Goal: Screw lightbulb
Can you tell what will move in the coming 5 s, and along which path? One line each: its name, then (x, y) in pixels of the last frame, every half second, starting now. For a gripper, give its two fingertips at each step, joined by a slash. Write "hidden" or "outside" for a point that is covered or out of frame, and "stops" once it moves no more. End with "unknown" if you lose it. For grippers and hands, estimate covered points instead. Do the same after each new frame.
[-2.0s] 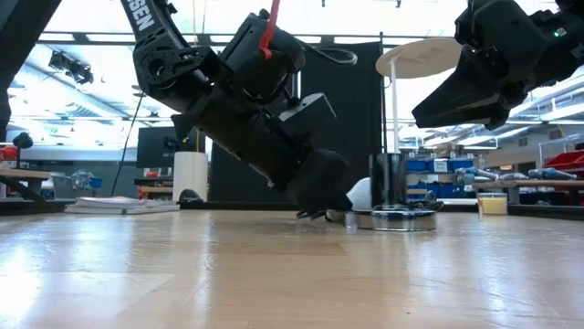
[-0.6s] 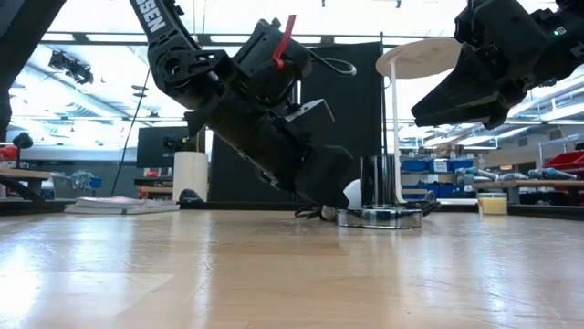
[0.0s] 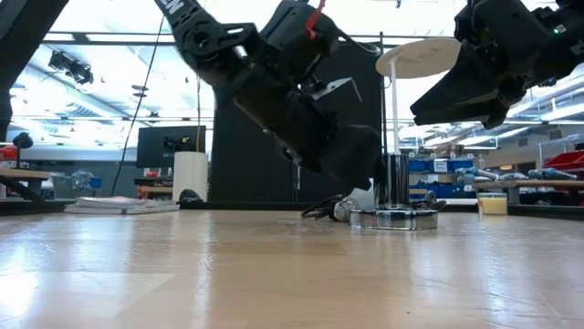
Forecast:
white light bulb: (362, 201) (367, 201) (358, 200) (353, 200) (348, 199) (351, 185) (349, 199) stops
chrome lamp base with socket: (393, 198) (394, 198) (390, 198) (382, 198) (374, 197) stops
black power cord with plug: (329, 208) (331, 208) (320, 208) (316, 208) (313, 208) (316, 207) (316, 207) (316, 207) (316, 207) (316, 207) (310, 208)
robot's left gripper: (352, 180)/(368, 186) (353, 191)/(368, 193) (341, 201)/(355, 206) (330, 200)/(343, 208) (330, 204)/(337, 209) (342, 162)/(348, 167) (314, 159)/(318, 166) (307, 174)/(315, 179) (336, 163)/(348, 162) (341, 181)/(354, 179) (331, 198)/(344, 198)
robot's right gripper: (412, 111)/(416, 121) (412, 110)/(415, 119) (409, 103)/(411, 113) (410, 102)/(413, 113) (414, 101)/(416, 111) (414, 101)/(416, 112) (425, 114)/(427, 121) (425, 115)/(427, 122) (419, 138)/(421, 141) (413, 124)/(414, 127) (413, 126)/(415, 128)

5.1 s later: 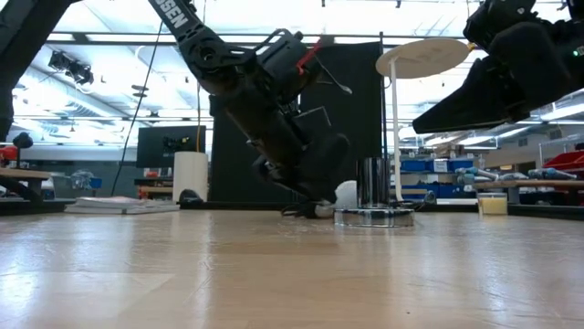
white light bulb: (345, 200) (341, 200) (342, 200) (343, 200) (333, 200) (328, 195) (333, 177) (324, 162) (271, 161) (228, 158) (181, 173)
chrome lamp base with socket: (374, 197) (363, 197) (364, 197) (365, 197) (360, 197) (351, 197) stops
black power cord with plug: (308, 208) (307, 208) (305, 208) (303, 208) (292, 207) (286, 207) (291, 207) stops
robot's left gripper: (322, 201)/(336, 202) (323, 194)/(334, 200) (334, 190)/(348, 191) (321, 201)/(335, 204) (305, 216)/(315, 222) (310, 215)/(316, 218) (316, 190)/(322, 194) (302, 167)/(307, 171) (245, 155)/(246, 162) (199, 156)/(201, 165) (147, 187)/(150, 192)

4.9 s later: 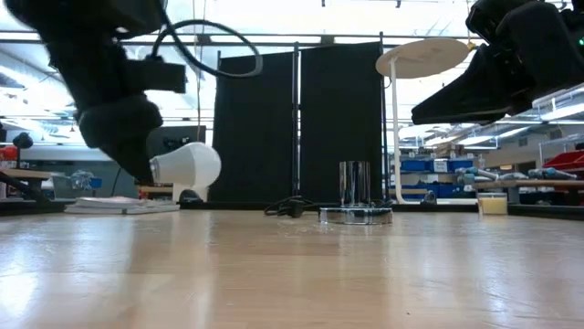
white light bulb: (182, 166) (175, 199) (180, 196) (180, 197) (180, 198) (180, 199) (179, 199) (171, 199) (158, 199) (164, 199) (177, 199)
robot's left gripper: (152, 179)/(155, 184) (142, 220)/(142, 225) (145, 226)/(145, 233) (145, 226)/(145, 236) (147, 213)/(148, 224) (152, 197)/(153, 209) (182, 144)/(180, 150) (165, 108)/(160, 104) (179, 13)/outside outside (104, 11)/outside
robot's right gripper: (413, 115)/(413, 119) (414, 116)/(413, 120) (411, 104)/(411, 113) (406, 87)/(406, 98) (406, 85)/(406, 97) (407, 84)/(406, 97) (418, 60)/(411, 77) (466, 60)/(451, 78) (505, 58)/(480, 78) (518, 51)/(488, 73) (516, 49)/(487, 73)

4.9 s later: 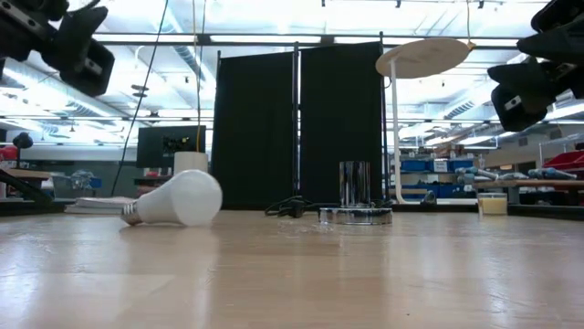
white light bulb: (176, 199) (179, 199) (178, 199) (167, 199) (162, 199) (170, 199) (177, 199) (179, 199) (176, 199) (168, 199) (168, 199)
robot's left gripper: (106, 15)/outside (119, 22)/outside (117, 24)/outside (104, 70)/(61, 56) (98, 97)/(54, 91) (68, 69)/(5, 64) (66, 56)/(3, 40) (68, 39)/(6, 19) stops
robot's right gripper: (516, 49)/(487, 73) (516, 48)/(487, 73) (516, 49)/(487, 73) (516, 49)/(487, 73) (516, 49)/(487, 73) (516, 49)/(487, 73) (516, 49)/(487, 73) (516, 49)/(487, 73) (516, 49)/(487, 73) (516, 49)/(487, 73) (548, 12)/(509, 38)

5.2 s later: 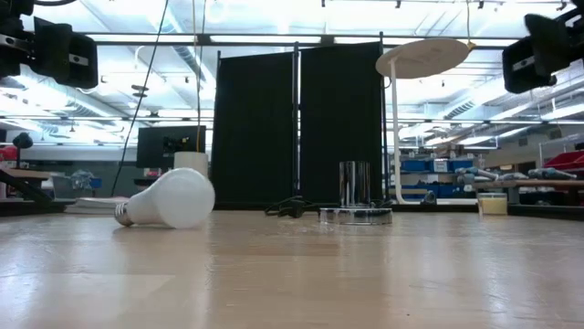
robot's right gripper: outside/(523, 22) (577, 15)/(531, 39) outside/(513, 24) stops

